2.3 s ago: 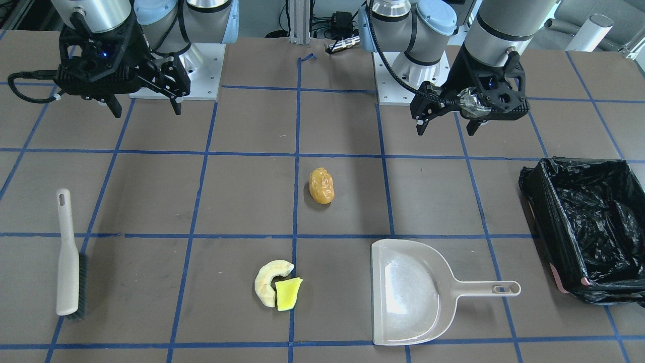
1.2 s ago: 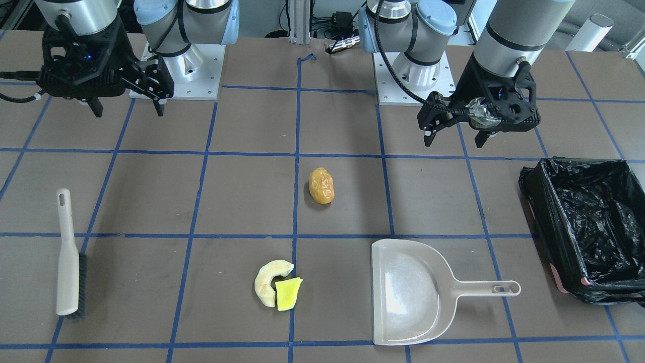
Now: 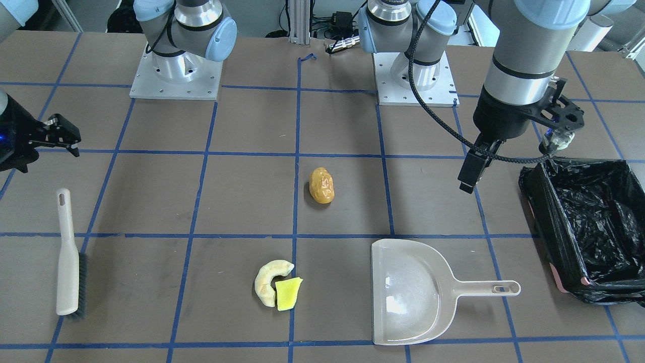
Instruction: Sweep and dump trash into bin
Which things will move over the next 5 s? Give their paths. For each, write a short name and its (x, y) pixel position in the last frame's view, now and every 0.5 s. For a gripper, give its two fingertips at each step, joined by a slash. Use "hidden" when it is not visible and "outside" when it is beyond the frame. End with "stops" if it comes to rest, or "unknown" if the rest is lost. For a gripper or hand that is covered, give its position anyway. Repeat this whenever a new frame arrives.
white hand brush: (70, 260) (70, 260) (70, 260) (70, 260) (70, 259) (73, 255) (76, 250) (111, 240) (163, 227) (211, 219) (238, 231)
robot's left gripper: (487, 161)/(466, 191) (486, 210)/(477, 246) (494, 240)/(493, 280) (489, 256)/(496, 297) (480, 262)/(489, 302) (481, 271)/(490, 312) (480, 273)/(488, 314) (487, 277)/(495, 311) (489, 288)/(493, 303) (488, 288)/(492, 303) (480, 286)/(484, 301)
robot's right gripper: (76, 154)/(28, 168) (71, 198)/(26, 214) (87, 202)/(46, 219) (85, 203)/(50, 217) (81, 206)/(56, 216) (75, 209)/(63, 213) (74, 202)/(62, 205) (111, 187)/(98, 188) (168, 176)/(156, 175) (237, 164)/(226, 162) (266, 176)/(255, 173)

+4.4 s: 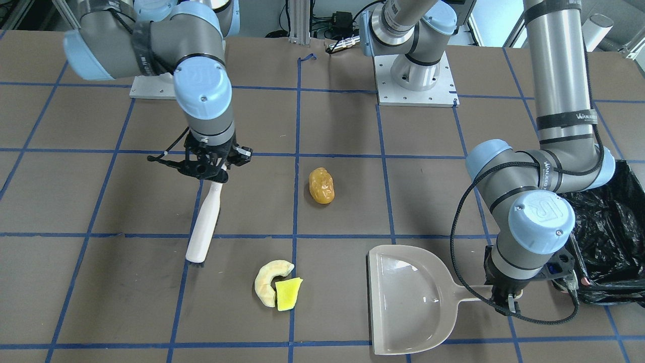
white hand brush: (207, 217) (233, 229) (260, 241) (281, 254) (306, 267) (361, 279) (339, 272) (315, 261) (285, 214) (263, 172) (278, 152)
white dustpan: (422, 298) (417, 298) (411, 298) (410, 298) (410, 299) (410, 299) (410, 299) (410, 297) (408, 275) (405, 251) (401, 220)
pale curved peel: (271, 281) (273, 281) (275, 281) (295, 286) (327, 290) (392, 287) (396, 288) (400, 287) (399, 266) (397, 244) (392, 215)
yellow-green sponge piece: (288, 293) (290, 293) (292, 293) (313, 291) (342, 286) (395, 267) (399, 269) (402, 269) (401, 249) (399, 227) (394, 198)
robot's left gripper: (489, 288)/(493, 303) (481, 287)/(485, 301) (476, 284)/(479, 299) (475, 284)/(479, 299) (476, 285)/(480, 300) (476, 286)/(480, 301) (476, 286)/(480, 301) (476, 285)/(480, 300) (471, 273)/(474, 287) (470, 242)/(473, 256) (461, 211)/(463, 223)
robot's right gripper: (227, 165)/(216, 163) (262, 172)/(252, 169) (285, 191)/(274, 188) (293, 197)/(283, 194) (313, 210)/(303, 209) (354, 220)/(343, 222) (358, 217)/(347, 219) (312, 198)/(300, 199) (273, 151)/(262, 151) (272, 122)/(262, 121) (292, 107)/(282, 105)

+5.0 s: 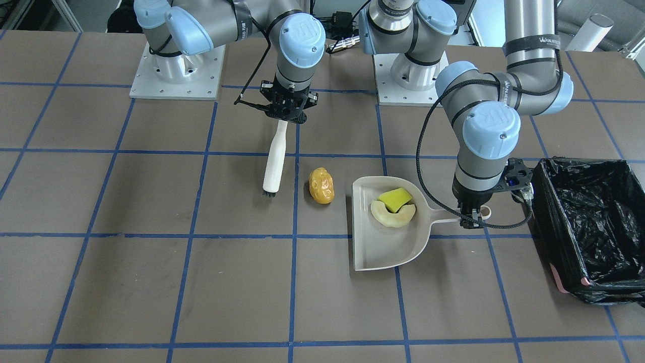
white hand brush: (277, 152) (288, 154) (299, 157) (316, 163) (353, 181) (361, 186) (323, 198) (240, 219) (164, 239) (106, 256) (53, 272)
white dustpan: (401, 221) (400, 214) (398, 207) (397, 202) (397, 203) (397, 205) (397, 207) (396, 208) (408, 209) (457, 205) (505, 201)
golden-brown potato: (321, 186) (322, 186) (323, 186) (334, 192) (376, 215) (390, 225) (395, 230) (397, 233) (413, 234) (464, 233) (514, 230)
pale curved peel: (392, 216) (391, 208) (389, 201) (390, 197) (398, 204) (399, 205) (399, 205) (398, 207) (411, 207) (459, 205) (506, 203)
yellow-green sponge piece: (394, 199) (393, 192) (391, 185) (390, 182) (390, 190) (389, 192) (389, 193) (389, 194) (402, 194) (449, 191) (496, 187)
robot's left gripper: (462, 213)/(464, 225) (453, 192)/(455, 204) (452, 188)/(454, 199) (453, 190)/(456, 201) (453, 191)/(456, 202) (453, 192)/(456, 203) (454, 192)/(457, 204) (450, 195)/(454, 207) (467, 199)/(472, 211) (516, 203)/(522, 217) (577, 196)/(583, 209)
robot's right gripper: (290, 108)/(281, 106) (305, 104)/(296, 102) (315, 110)/(306, 108) (329, 122)/(319, 120) (359, 138)/(349, 137) (373, 144)/(363, 144) (346, 141)/(336, 141) (271, 151)/(259, 150) (167, 176)/(154, 176) (94, 210)/(80, 210) (70, 219)/(57, 219)

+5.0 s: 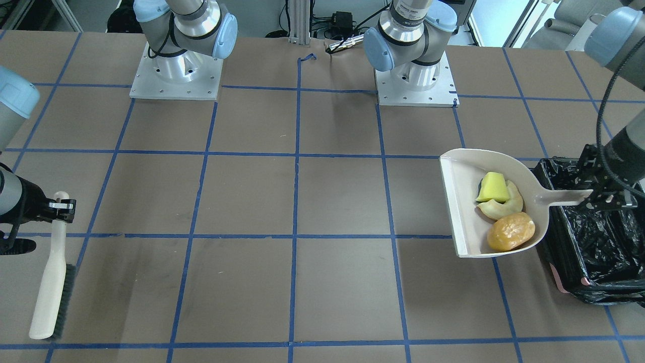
white hand brush: (52, 272) (58, 268) (63, 263) stops
white dustpan: (502, 202) (552, 187) (601, 174) (630, 183) (638, 192) (644, 200) (644, 204) (644, 209) (644, 210) (644, 210) (637, 210)
golden-brown potato: (511, 231) (560, 215) (608, 201) (633, 209) (636, 217) (639, 224) (639, 224) (640, 224) (613, 219) (581, 213) (559, 209)
pale curved peel: (503, 204) (552, 190) (600, 178) (628, 189) (637, 199) (644, 209) (640, 209) (636, 209) (615, 217) (592, 228) (577, 235)
yellow-green sponge piece: (493, 188) (543, 174) (592, 163) (625, 174) (635, 186) (644, 198) (636, 196) (628, 195) (620, 206) (611, 220) (606, 229)
robot's left gripper: (573, 197)/(579, 210) (631, 186)/(638, 199) outside outside outside outside outside outside outside outside outside
robot's right gripper: (70, 218)/(57, 218) (75, 219)/(62, 220) (78, 214)/(65, 215) (79, 214)/(67, 214) (78, 215)/(60, 215) (82, 214)/(52, 214) (76, 210)/(31, 208) (72, 192)/(20, 189) (126, 136)/(67, 131) (164, 110)/(107, 105) (168, 119)/(111, 115)

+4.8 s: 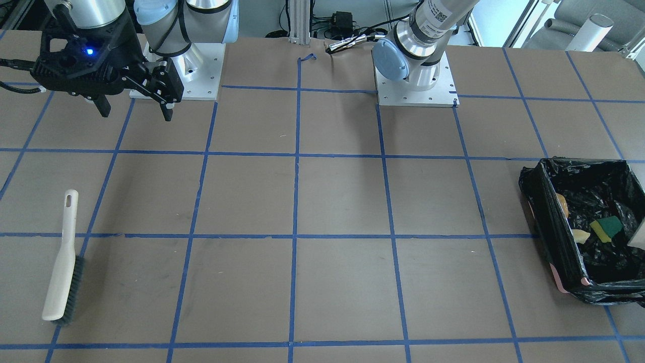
white dustpan: (644, 210) (622, 210) (598, 211) (564, 218) (497, 245) (444, 270) (427, 288) (425, 293) (424, 297) stops
robot's left gripper: outside outside outside outside (564, 245)/(567, 260) (517, 266)/(521, 281) (494, 282)/(498, 297) (489, 289)/(493, 304) (489, 292)/(492, 307) stops

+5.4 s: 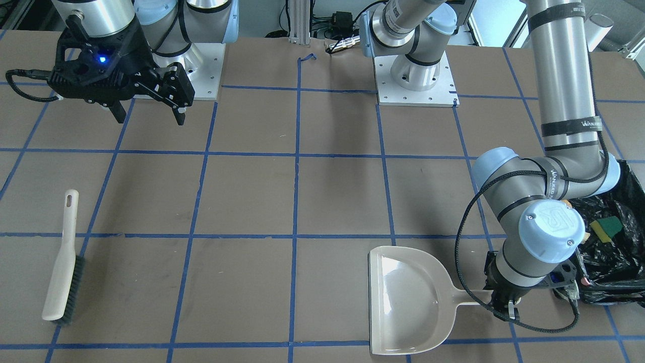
robot's left gripper: (488, 293)/(491, 307) (488, 291)/(491, 306) (484, 286)/(488, 302) (487, 279)/(493, 307) (492, 275)/(499, 307) (486, 257)/(487, 290) (487, 225)/(471, 255) (468, 201)/(437, 223) (454, 186)/(417, 203) (457, 166)/(413, 172) (466, 138)/(419, 140)

